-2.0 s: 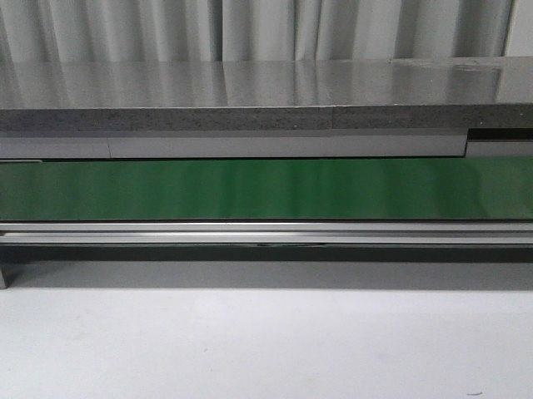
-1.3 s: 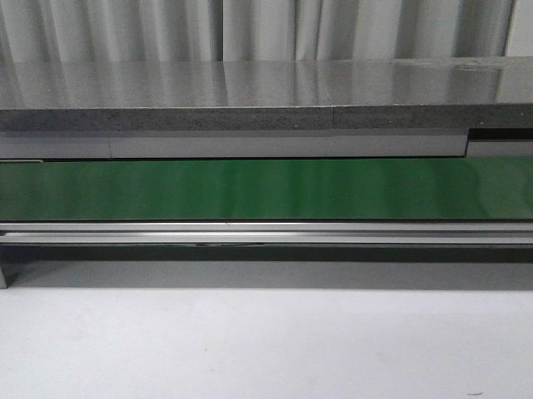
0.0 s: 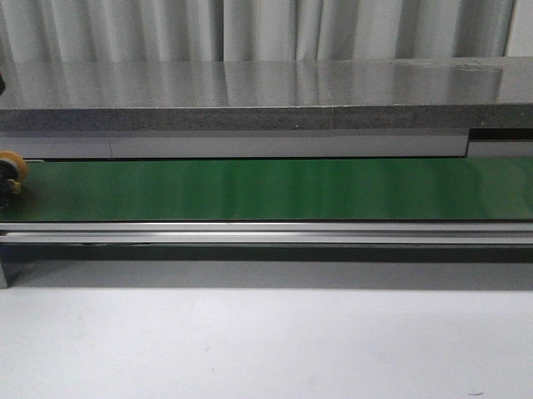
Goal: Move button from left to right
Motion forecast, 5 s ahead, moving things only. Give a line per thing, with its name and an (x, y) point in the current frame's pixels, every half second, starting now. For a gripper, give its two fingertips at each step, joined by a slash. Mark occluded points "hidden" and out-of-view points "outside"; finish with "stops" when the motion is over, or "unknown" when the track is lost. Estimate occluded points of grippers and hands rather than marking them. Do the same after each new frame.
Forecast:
yellow push button with black body: (5, 180) (40, 181) (75, 182) (110, 184) (151, 184) (192, 183) (233, 183) (275, 183) (318, 183) (361, 182) (404, 182)

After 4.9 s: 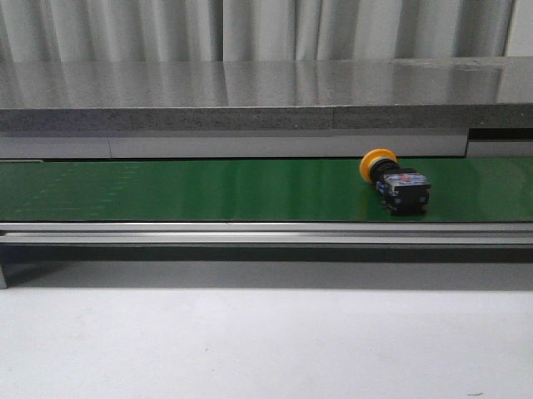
yellow push button with black body: (396, 182) (439, 182) (466, 182) (483, 170) (501, 121) hidden hidden hidden hidden hidden hidden
robot's right gripper: outside (457, 149)/(524, 150) (441, 177)/(503, 176) (456, 189)/(494, 187) (512, 98)/outside outside outside outside outside outside outside

